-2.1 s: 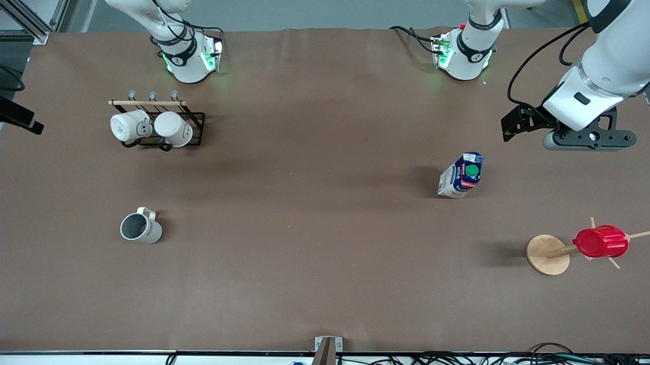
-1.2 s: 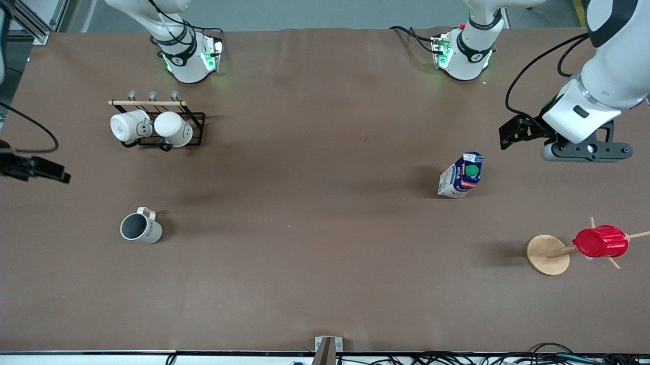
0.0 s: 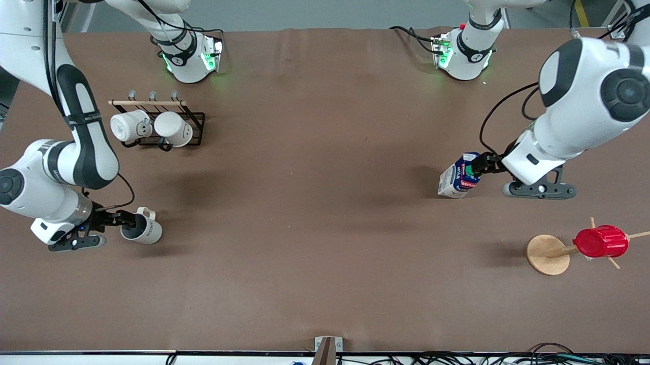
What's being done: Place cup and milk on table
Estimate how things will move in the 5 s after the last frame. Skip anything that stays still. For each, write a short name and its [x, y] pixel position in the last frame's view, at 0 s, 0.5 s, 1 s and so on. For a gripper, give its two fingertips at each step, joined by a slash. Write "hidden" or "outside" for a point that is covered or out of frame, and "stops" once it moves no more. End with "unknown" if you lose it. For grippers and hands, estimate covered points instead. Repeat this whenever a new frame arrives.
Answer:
grey mug: [141, 226] [141, 226] [141, 226] [139, 223] [199, 214] [279, 200] [307, 194] [319, 190] [327, 188] stops
blue and white milk carton: [461, 175] [461, 175] [461, 175] [461, 175] [461, 175] [456, 177] [443, 186] [428, 198] [418, 206] hidden hidden
robot's left gripper: [476, 175]/[511, 177] [460, 183]/[492, 185] [449, 185]/[480, 188] [450, 181]/[479, 184] [451, 174]/[479, 177] [458, 175]/[470, 177] [464, 184]/[470, 185] [457, 197]/[461, 197] [410, 199]/[414, 199] [371, 188]/[374, 188] [363, 183]/[367, 183]
robot's right gripper: [102, 232]/[131, 227] [121, 231]/[141, 227] [123, 234]/[131, 233] [120, 230]/[121, 230] [178, 220]/[179, 220] [270, 202]/[272, 202] [310, 192]/[312, 192] [316, 189]/[318, 188] [305, 191]/[325, 189] [211, 197]/[245, 204] [57, 184]/[97, 195]

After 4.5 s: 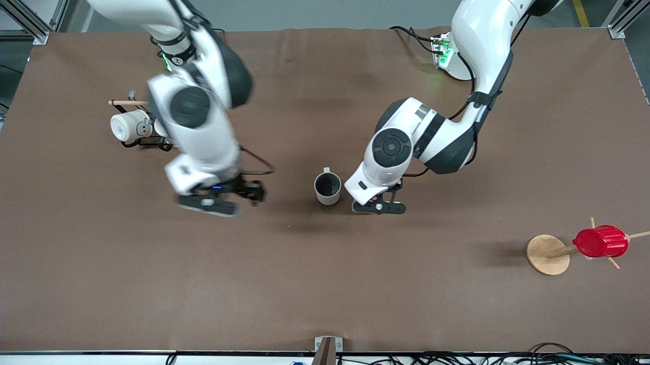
robot's left gripper: [371, 188]/[375, 189] [363, 183]/[367, 183] [361, 182]/[365, 182] [354, 182]/[369, 182] [360, 189]/[392, 188] [407, 188]/[441, 186] [468, 172]/[505, 172] [497, 157]/[536, 156] [499, 150]/[539, 152] [502, 145]/[543, 148] [497, 143]/[538, 146]
robot's right gripper: [213, 197]/[247, 204] [58, 184]/[98, 196] [4, 137]/[47, 146] outside/[34, 130] outside/[38, 131] stops

